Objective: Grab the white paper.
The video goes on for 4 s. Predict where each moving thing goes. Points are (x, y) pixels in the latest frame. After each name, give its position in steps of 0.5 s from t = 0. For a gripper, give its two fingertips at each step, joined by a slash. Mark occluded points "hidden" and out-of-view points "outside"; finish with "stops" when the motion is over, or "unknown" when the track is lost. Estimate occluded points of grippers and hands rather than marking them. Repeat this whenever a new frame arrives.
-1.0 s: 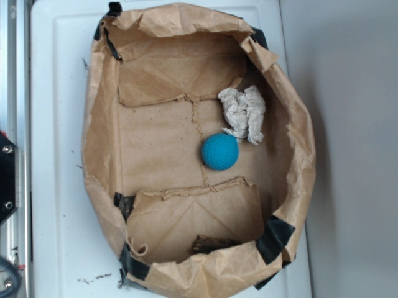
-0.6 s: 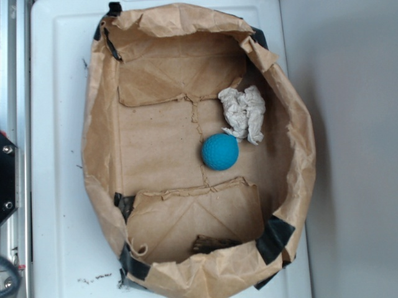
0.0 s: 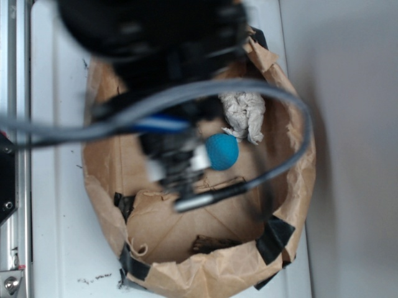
blue dimpled ball: (220, 151) (220, 151) (220, 151) (220, 151) (220, 151) (220, 152) (220, 155) (213, 165) (192, 183)
black robot gripper: (183, 181)/(160, 102) (212, 162)/(198, 87) (211, 158)/(193, 85) (225, 154)/(204, 84) (249, 150)/(226, 84) (269, 148)/(243, 86) (274, 155)/(244, 96) (256, 174)/(225, 104) (233, 192)/(200, 107)

